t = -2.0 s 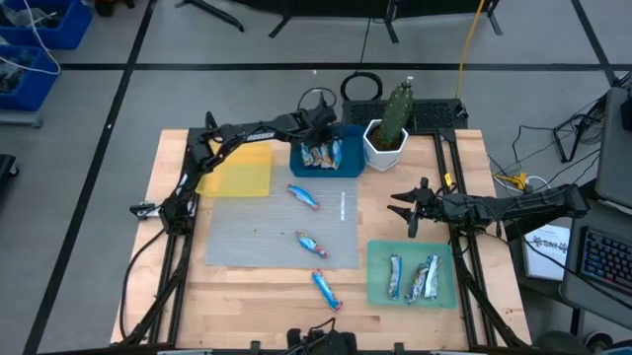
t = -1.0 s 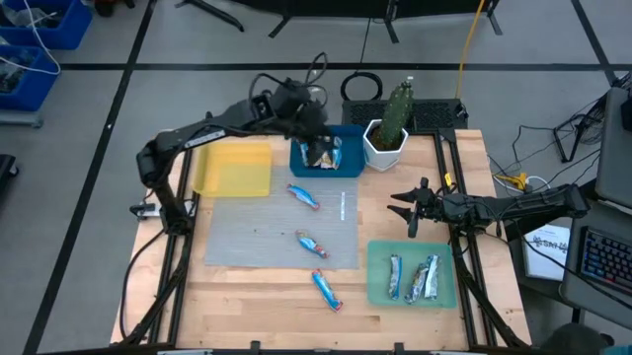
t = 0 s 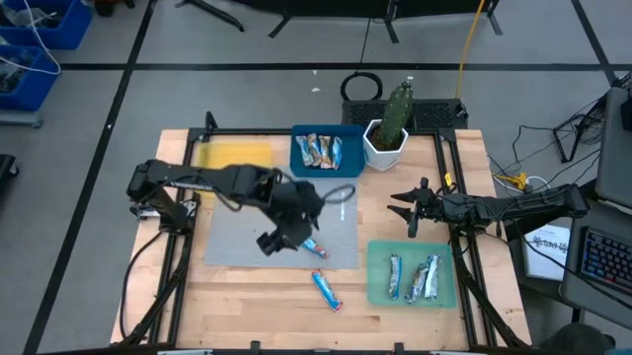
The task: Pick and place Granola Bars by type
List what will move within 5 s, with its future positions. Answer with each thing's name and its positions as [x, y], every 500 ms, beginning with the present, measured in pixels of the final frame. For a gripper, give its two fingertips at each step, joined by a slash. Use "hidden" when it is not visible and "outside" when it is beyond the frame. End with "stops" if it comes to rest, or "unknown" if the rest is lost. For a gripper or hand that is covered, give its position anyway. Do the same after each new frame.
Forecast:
blue granola bar: [327, 290] [327, 290] [327, 290] [327, 290] [327, 290] [327, 292] [327, 291] [327, 279] [328, 249] [303, 191] [254, 136]
robot's left gripper: [317, 229]/[296, 248] [322, 258]/[299, 273] [332, 274]/[310, 286] [332, 278]/[312, 289] [331, 277]/[312, 289] [332, 280]/[314, 290] [327, 283]/[319, 288] [324, 282]/[323, 283] [329, 257]/[329, 257] [300, 195]/[300, 195] [248, 140]/[248, 140]

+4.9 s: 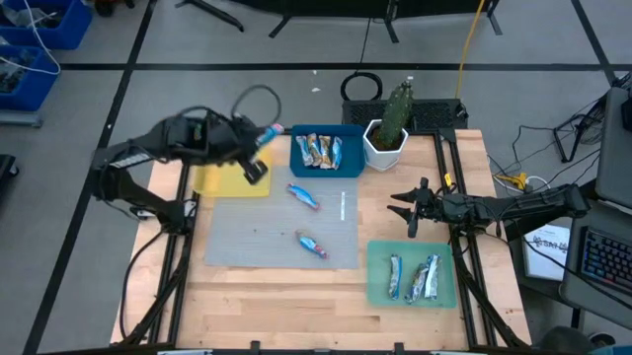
blue granola bar: [264, 139] [213, 126] [213, 134] [212, 153] [211, 165] hidden [216, 176] stops
robot's left gripper: [258, 148]/[258, 148] [217, 124]/[217, 124] [212, 137]/[212, 137] [210, 166]/[210, 166] [207, 179]/[207, 179] [211, 183]/[211, 183] [211, 184]/[215, 184] [206, 175]/[221, 176] [215, 145]/[231, 148] [253, 123]/[261, 138] [288, 138]/[282, 159]

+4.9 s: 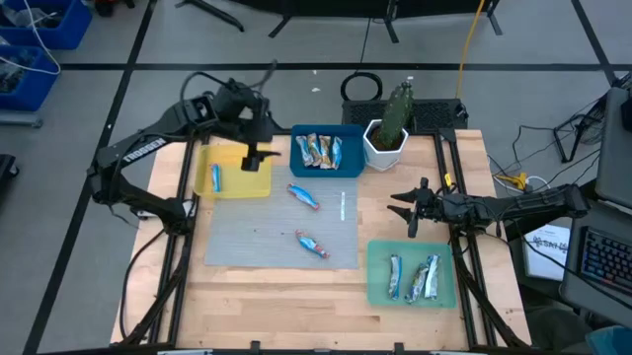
blue granola bar: [303, 196] [303, 196] [303, 196] [303, 196] [303, 196] [302, 192] [296, 184] [266, 150] [236, 135] [232, 144] [235, 158]
robot's left gripper: [282, 131]/[279, 153] [302, 166]/[292, 182] [308, 187]/[298, 201] [311, 191]/[301, 205] [310, 195]/[300, 208] [302, 200]/[300, 203] [301, 188]/[300, 189] [276, 150]/[276, 150] [241, 126]/[242, 126] [228, 138]/[228, 138] [236, 153]/[237, 153]

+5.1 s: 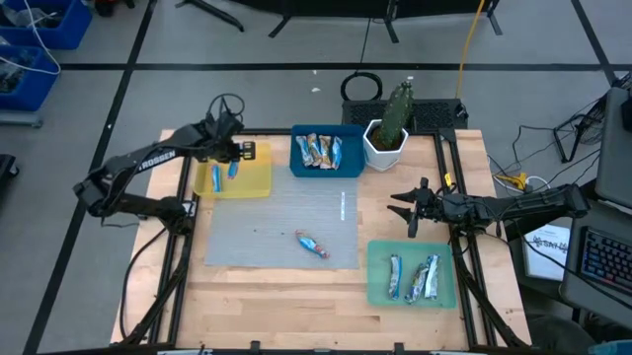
blue granola bar: [235, 161] [230, 167] [226, 173] stops
robot's left gripper: [237, 156]/[237, 156] [228, 164]/[228, 164] [224, 170]/[225, 170] [224, 171]/[229, 170] [226, 161]/[238, 160] [249, 137]/[261, 148] [283, 160]/[282, 180] [305, 202]/[294, 220] [317, 233]/[305, 249] [324, 240]/[312, 256] [321, 243]/[311, 257]

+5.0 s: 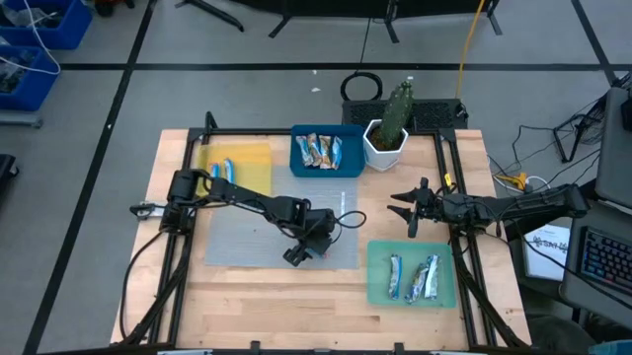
blue and brown granola bar: [312, 245] [312, 243] [304, 211] [273, 162] [235, 129] [235, 151] [236, 172] [240, 173] [243, 173] [247, 174] [252, 174]
robot's left gripper: [321, 243]/[311, 257] [318, 244]/[316, 248] [315, 218]/[314, 219] [281, 164]/[281, 165] [242, 124]/[242, 125] [237, 144]/[238, 144] [237, 162]/[237, 162] [242, 168]/[242, 168] [243, 168]/[248, 167] [241, 161]/[255, 161] [260, 150]/[273, 159]

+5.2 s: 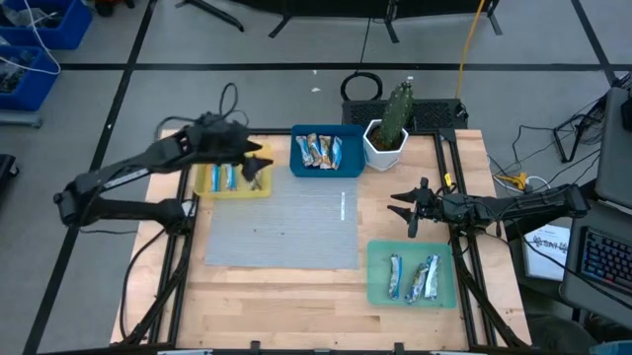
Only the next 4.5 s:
robot's left gripper: [263, 148]/[273, 161] [254, 185]/[253, 207] [254, 217]/[246, 238] [247, 228]/[237, 248] [246, 218]/[241, 237] [247, 212]/[242, 234] [246, 221]/[239, 242] [246, 207]/[244, 228] [239, 183]/[247, 201] [240, 184]/[247, 202]

